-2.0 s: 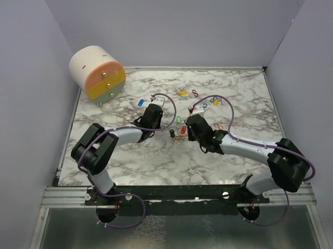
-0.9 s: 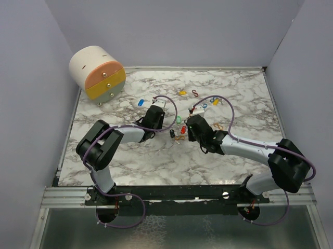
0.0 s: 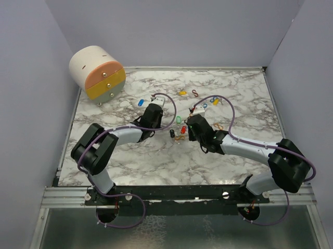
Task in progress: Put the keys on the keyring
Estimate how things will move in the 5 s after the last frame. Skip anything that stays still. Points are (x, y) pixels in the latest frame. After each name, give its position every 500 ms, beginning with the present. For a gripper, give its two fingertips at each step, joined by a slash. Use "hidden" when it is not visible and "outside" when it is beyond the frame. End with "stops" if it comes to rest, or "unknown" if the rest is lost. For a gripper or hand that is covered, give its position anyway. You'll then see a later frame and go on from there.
robot's left gripper: (157, 120)/(159, 120) (160, 119)/(162, 120) (165, 118)/(167, 118) (169, 118)/(171, 118) (171, 118)/(173, 118) stops
robot's right gripper: (189, 131)/(190, 130) (187, 130)/(188, 130) (181, 129)/(182, 129) (177, 125)/(178, 125) (177, 121)/(178, 121) (177, 120)/(177, 120) (176, 121)/(176, 121) stops

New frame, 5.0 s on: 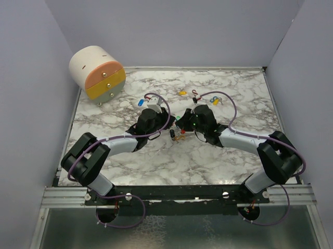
red S-shaped carabiner: (174, 125) (173, 123) hidden hidden hidden (159, 114) (145, 114) (142, 115) hidden hidden hidden
key with blue tag: hidden hidden hidden (187, 109) (193, 111) (161, 111) hidden hidden (144, 112) stops
robot's left gripper: (172, 117)/(174, 117) (171, 116)/(173, 116) (172, 108)/(174, 108) (188, 102)/(190, 102) (191, 106)/(193, 106) (157, 106)/(159, 106) (142, 106)/(144, 105) (137, 107)/(145, 105) (150, 101)/(157, 101) (156, 102)/(162, 102) (156, 102)/(163, 102)
robot's right gripper: (176, 123)/(177, 123) (175, 122)/(183, 122) (189, 120)/(203, 121) (208, 119)/(222, 124) (213, 117)/(227, 123) (208, 120)/(223, 125) (205, 122)/(220, 126) (203, 123)/(218, 126) stops

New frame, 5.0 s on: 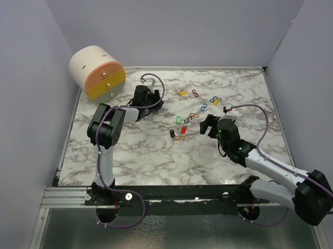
robot's left gripper: (156, 102)/(163, 102) (159, 102)/(160, 102) (158, 103)/(161, 103) (158, 104)/(163, 105) (154, 105)/(161, 106) (154, 107)/(160, 108) (156, 106)/(160, 106) (157, 106)/(157, 106) (163, 103)/(163, 103) (163, 112)/(163, 112) (163, 112)/(163, 112)
robot's right gripper: (201, 123)/(216, 125) (201, 123)/(216, 125) (201, 123)/(215, 125) (201, 122)/(215, 125) (201, 122)/(215, 124) (201, 122)/(215, 124) (201, 122)/(215, 124) (201, 123)/(215, 125) (194, 119)/(209, 120) (197, 122)/(212, 123) (203, 122)/(217, 125)

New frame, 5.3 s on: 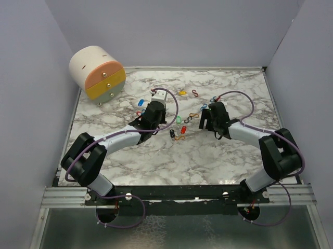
blue S-shaped carabiner: (203, 107) hidden hidden hidden (202, 107) (202, 107) (203, 112) (203, 118) (199, 117) (193, 116) (193, 115)
robot's left gripper: (163, 112)/(163, 112) (163, 112)/(163, 112) (163, 112)/(163, 112) (163, 112)/(163, 112) (163, 112)/(163, 112) (161, 113)/(162, 113) (162, 113)/(162, 113) (169, 115)/(169, 115) (182, 116)/(182, 116) (184, 118)/(184, 118) (184, 118)/(185, 119)
robot's right gripper: (201, 124)/(215, 126) (196, 111)/(208, 115) (195, 104)/(204, 108) (199, 104)/(205, 106) (201, 103)/(205, 105) (203, 103)/(203, 104) (205, 108)/(205, 108) (205, 119)/(206, 119) (199, 116)/(200, 116) (193, 117)/(194, 117) (194, 117)/(194, 116)

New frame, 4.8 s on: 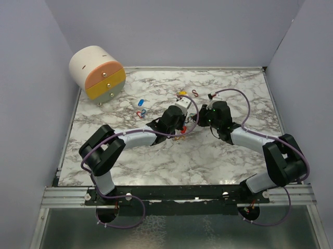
key with blue tag: hidden hidden (184, 124) (189, 125) (190, 125) stops
robot's left gripper: (184, 118)/(184, 118) (183, 118)/(183, 118) (189, 119)/(189, 119) (192, 122)/(192, 122) (193, 121)/(193, 121) (194, 120)/(194, 120) (194, 119)/(194, 119) (194, 119)/(194, 119) (192, 117)/(192, 117) (192, 118)/(192, 118) (193, 120)/(193, 120)

